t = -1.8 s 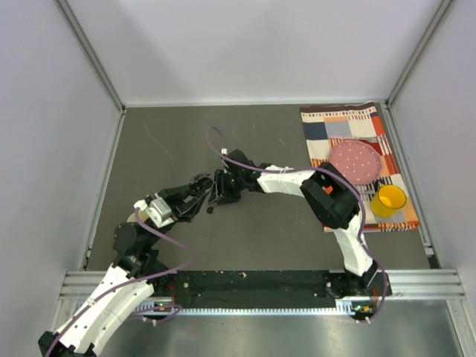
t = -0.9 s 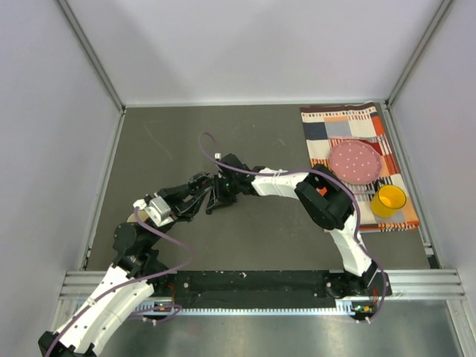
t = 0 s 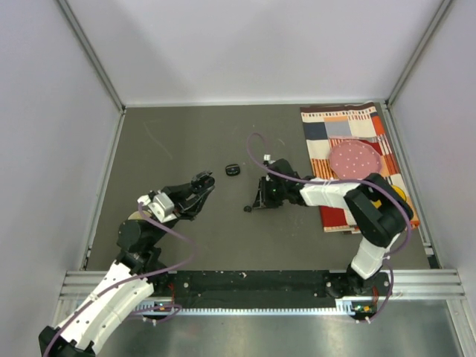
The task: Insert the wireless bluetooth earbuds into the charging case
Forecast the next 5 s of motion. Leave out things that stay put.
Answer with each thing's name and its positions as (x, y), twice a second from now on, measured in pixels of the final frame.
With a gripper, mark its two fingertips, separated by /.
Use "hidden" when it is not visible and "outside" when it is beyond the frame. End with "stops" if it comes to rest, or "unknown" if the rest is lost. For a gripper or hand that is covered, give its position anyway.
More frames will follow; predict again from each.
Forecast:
robot's right gripper: (254, 206)/(257, 206) (263, 201)/(267, 201) (252, 201)/(256, 201) (250, 204)/(253, 204) (250, 205)/(252, 205) (249, 206)/(252, 206) (247, 207)/(250, 207) (246, 208)/(248, 208) (243, 210)/(246, 209) stops

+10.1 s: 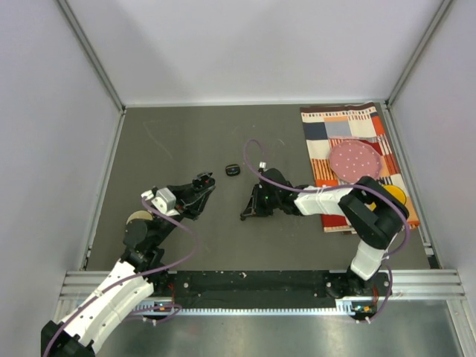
small black earbud: (242, 217) (242, 214) (254, 167) (260, 172) (256, 184) (245, 194) (237, 197) (233, 198) hidden hidden (236, 196)
black oval charging case: (205, 181) (205, 181) (213, 186) (226, 191) (234, 197) (236, 198) (236, 200) (237, 200) (236, 199) (233, 197) (232, 194)
robot's left gripper: (208, 180)/(214, 185) (208, 180)/(214, 185) (219, 186)/(224, 192) (231, 190)/(234, 198) (239, 196)/(240, 204) (241, 198)/(242, 206) (242, 199)/(243, 207) (243, 200)/(244, 208) (243, 200)/(244, 207) (240, 195)/(241, 202) (238, 193)/(239, 201)
robot's right gripper: (244, 214)/(245, 214) (243, 211)/(243, 211) (256, 161)/(256, 161) (263, 168)/(263, 168) (258, 181)/(258, 181) (246, 192)/(246, 192) (237, 198)/(237, 198) (231, 199)/(231, 199) (229, 199)/(229, 199) (228, 196)/(228, 191) (236, 190)/(237, 172)

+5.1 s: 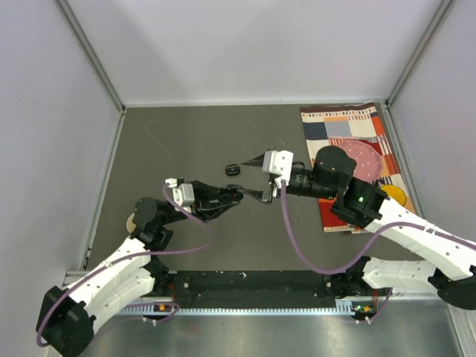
black oval charging case: (232, 193) (231, 192) (232, 194) (232, 191) (232, 171) (239, 177) (245, 178) (242, 184) (239, 190) stops
robot's left gripper: (237, 192)/(239, 200) (236, 191)/(238, 199) (235, 190)/(238, 197) (236, 190)/(238, 197) (231, 172)/(235, 175) (241, 182)/(245, 182) (250, 181)/(253, 179) (247, 188)/(249, 185) (243, 194)/(247, 189) (242, 197)/(246, 192) (230, 201)/(235, 198)
robot's right gripper: (237, 187)/(241, 164) (228, 158)/(242, 144) (226, 171)/(236, 161) (231, 179)/(244, 169) (263, 163)/(280, 164) (264, 171)/(280, 174) (265, 176)/(280, 179) (265, 176)/(280, 179) (265, 176)/(280, 180) stops

